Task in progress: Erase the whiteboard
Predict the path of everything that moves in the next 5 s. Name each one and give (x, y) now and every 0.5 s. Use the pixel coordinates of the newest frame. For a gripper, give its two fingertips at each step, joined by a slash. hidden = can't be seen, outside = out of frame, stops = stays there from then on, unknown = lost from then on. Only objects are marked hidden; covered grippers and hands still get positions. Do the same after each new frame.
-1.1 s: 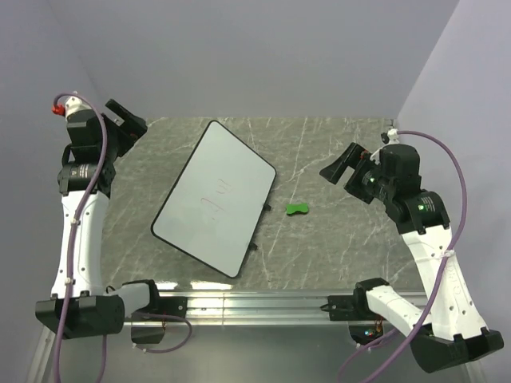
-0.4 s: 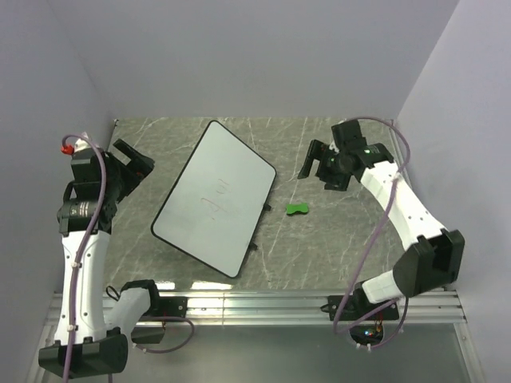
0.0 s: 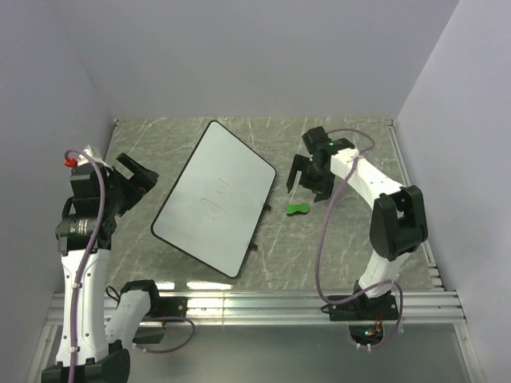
green bone-shaped eraser: (297, 209) (297, 209) (297, 209) (296, 208) (293, 206) (273, 189) (244, 165) (234, 159) (226, 162) (217, 176) (208, 191)
robot's left gripper: (134, 194)/(155, 174) (138, 206)/(160, 187) (143, 199)/(165, 181) (145, 196)/(169, 180) (144, 195)/(169, 179) (139, 197)/(165, 182) (155, 201)/(178, 190) (157, 207)/(178, 196) (160, 203)/(179, 193) (177, 195)/(178, 195) (181, 195)/(182, 194)
robot's right gripper: (290, 191)/(315, 200) (287, 194)/(307, 211) (284, 199)/(301, 217) (289, 202)/(302, 216) (293, 204)/(297, 207) (287, 177)/(292, 181) (244, 160)/(248, 164) (234, 154)/(238, 158) (225, 157)/(229, 160) (212, 168)/(217, 170) (200, 192)/(205, 193)

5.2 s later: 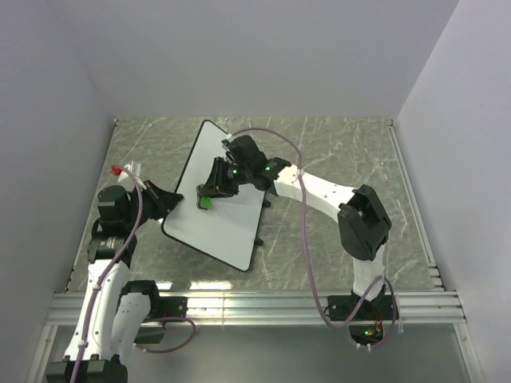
green bone-shaped eraser: (204, 198) (220, 219) (221, 203) (218, 171) (232, 194) (223, 190) (225, 177) (235, 175) (231, 194) (268, 197) (288, 203)
robot's left gripper: (181, 196)/(181, 196) (181, 197)/(182, 197) (180, 195)/(181, 195) (183, 195)/(184, 195) (185, 195)/(185, 195) (182, 194)/(183, 194) (182, 194)/(183, 194) (183, 194)/(184, 194) (181, 198)/(189, 196) (173, 204)/(196, 201) (161, 187)/(186, 183)
robot's right gripper: (201, 195)/(206, 197) (222, 222)/(227, 223) (217, 211)/(223, 213) (212, 159)/(217, 162) (235, 196)/(240, 199) (225, 197)/(231, 199) (207, 174)/(212, 177) (234, 173)/(239, 177) (220, 189)/(226, 192) (267, 193)/(273, 195) (297, 204)/(322, 213)

